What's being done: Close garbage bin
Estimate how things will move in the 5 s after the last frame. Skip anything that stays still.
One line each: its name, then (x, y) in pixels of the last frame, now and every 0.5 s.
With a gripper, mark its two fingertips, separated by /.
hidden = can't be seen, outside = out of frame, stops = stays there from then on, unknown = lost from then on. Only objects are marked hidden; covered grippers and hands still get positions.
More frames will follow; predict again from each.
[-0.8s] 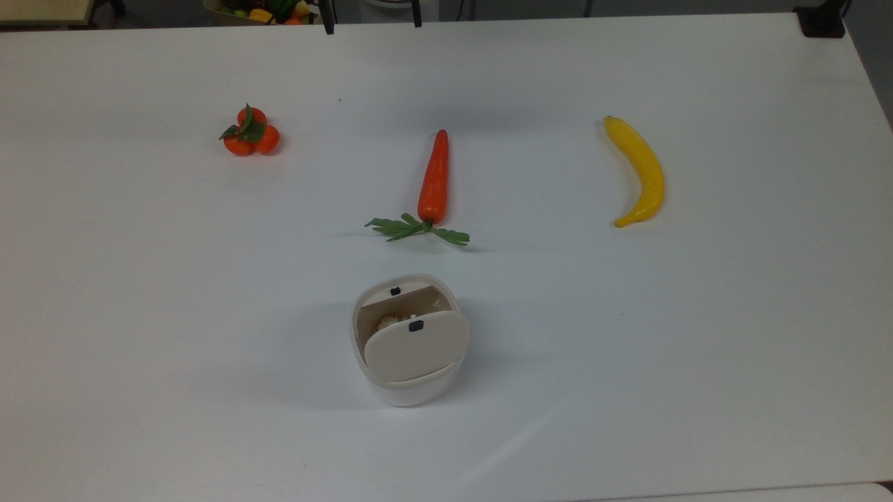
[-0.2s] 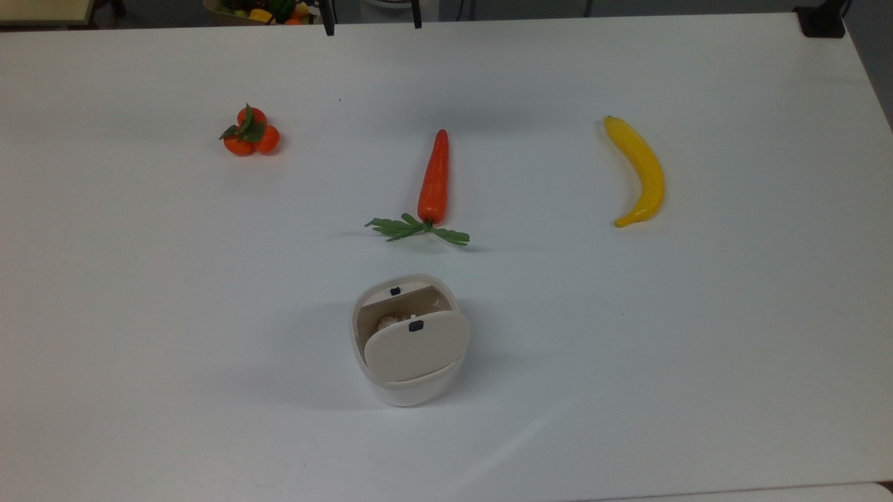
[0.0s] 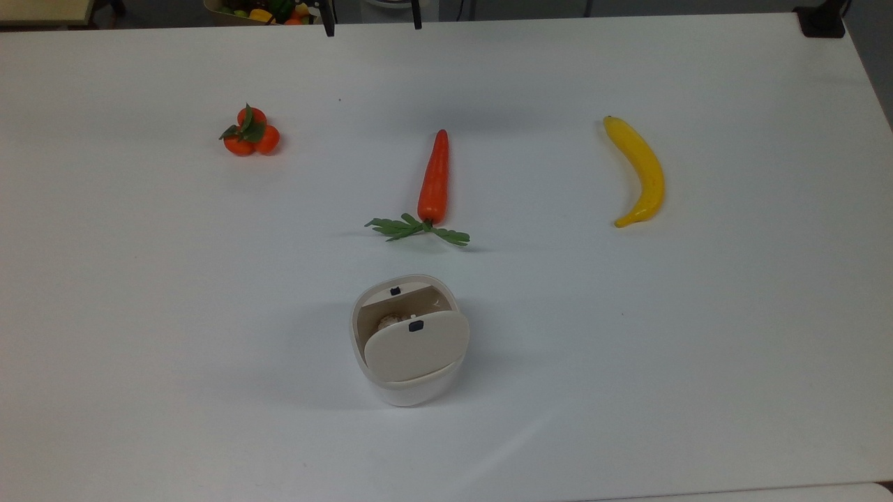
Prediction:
gripper: (336, 33)/(415, 27) (353, 44)/(402, 40) (373, 45)/(382, 45) (379, 54)/(380, 54) (377, 79)/(378, 78) (374, 122)/(375, 122) (347, 179)/(347, 179) (348, 281)/(349, 281) (398, 326)/(399, 325) (407, 343)/(407, 343) (397, 338)/(397, 338)

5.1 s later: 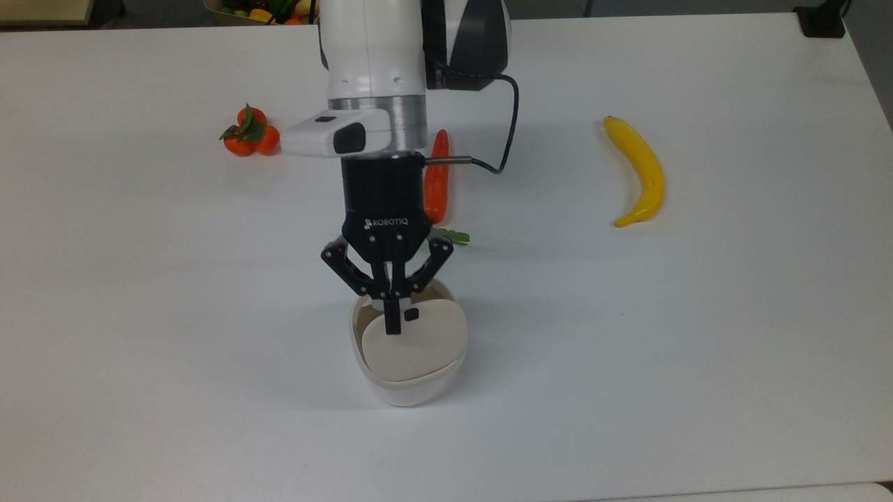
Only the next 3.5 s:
gripper: (392, 333)/(392, 333) (384, 304)/(385, 304) (398, 298)/(398, 298) (397, 297)/(397, 297) (395, 296)/(396, 296) (385, 222)/(386, 222) (366, 91)/(403, 91) (355, 7)/(435, 9)

